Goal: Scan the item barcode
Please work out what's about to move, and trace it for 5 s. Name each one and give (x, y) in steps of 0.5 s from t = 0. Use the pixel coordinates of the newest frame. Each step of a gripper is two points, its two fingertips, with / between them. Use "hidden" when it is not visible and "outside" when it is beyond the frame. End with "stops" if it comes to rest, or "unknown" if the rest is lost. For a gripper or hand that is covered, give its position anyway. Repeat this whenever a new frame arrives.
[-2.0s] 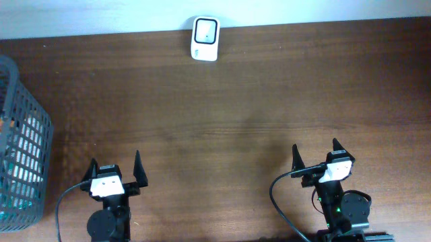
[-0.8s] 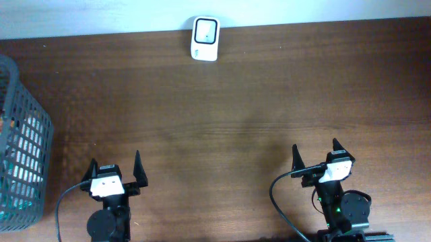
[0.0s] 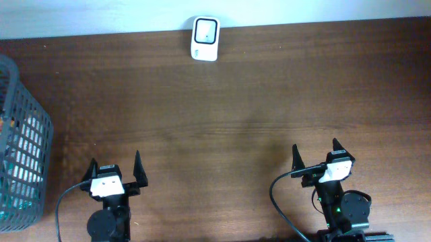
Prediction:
robot's left gripper: (96, 159)/(134, 153) (96, 159)/(133, 153) (87, 151)/(128, 144) (83, 113)/(127, 111) (81, 58)/(125, 57) outside outside outside/(7, 121) (15, 148)/(36, 136) (34, 138)/(34, 138) outside

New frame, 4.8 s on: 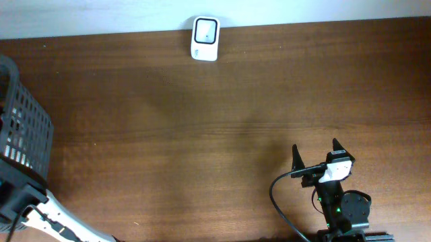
white tube with gold cap: hidden (39, 66) (114, 78) (195, 104) (232, 122) (227, 122) stops
robot's left gripper: (15, 129)/(16, 128) outside (134, 59)/(134, 59) (201, 97)/(201, 97) (233, 113)/(237, 112) (222, 106)/(228, 106) (211, 115)/(211, 115) (134, 42)/(138, 42) outside outside outside

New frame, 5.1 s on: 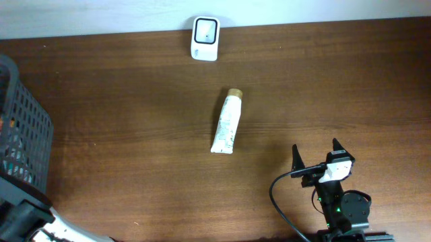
teal packet: hidden hidden hidden hidden (160, 94) (174, 104) (196, 120) (199, 122) stops
small orange packet: (4, 124) (4, 124) (4, 124) (9, 116) (11, 114) (11, 114) (11, 114) (11, 114) (11, 114) (11, 114) hidden
robot's left gripper: outside outside outside outside (67, 49)/(67, 49) (198, 107)/(198, 107) (197, 116)/(209, 113) (152, 92)/(181, 86) outside/(35, 34) outside outside/(10, 118)

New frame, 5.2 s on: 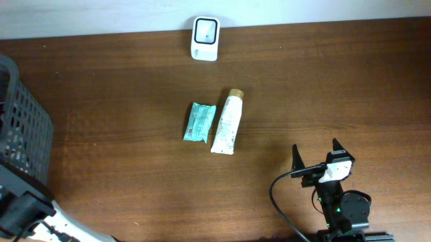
grey plastic basket: (20, 145) (20, 142) (21, 139) (21, 139) (21, 139) (21, 138) (21, 138) (21, 138) (21, 138) (24, 136) (24, 136)
robot's left gripper: outside/(17, 115) outside/(21, 107) (9, 108)/(9, 108) (5, 111)/(5, 111) outside/(21, 109) (11, 112)/(12, 112) outside outside outside/(16, 109) (6, 116)/(11, 114) outside

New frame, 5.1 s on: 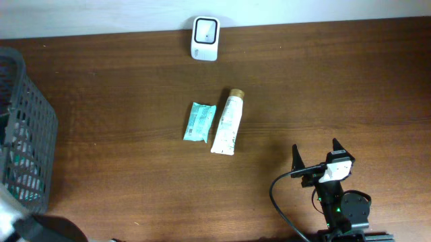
teal packet: (199, 122) (199, 122) (199, 122) (199, 122) (202, 122) (208, 122) stops
small orange packet: hidden (102, 86) (165, 118) (177, 128) (182, 130) (192, 133) stops
robot's left gripper: outside (97, 82)/(97, 82) (167, 114)/(167, 114) (173, 112)/(180, 113) (168, 125)/(168, 125) (191, 132)/(191, 132) (140, 92)/(159, 90) outside outside outside outside

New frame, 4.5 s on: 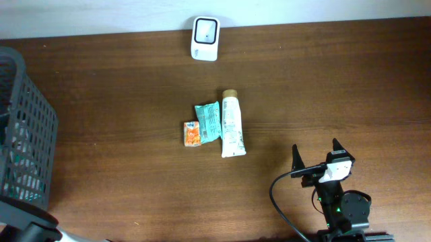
jar with green lid: hidden hidden hidden hidden hidden hidden hidden (149, 109) (166, 116) stops
robot's left gripper: outside outside outside outside outside outside (49, 68)/(70, 57) (140, 105)/(157, 102) (157, 109)/(174, 108) (154, 109)/(179, 108) (84, 45)/(118, 38)

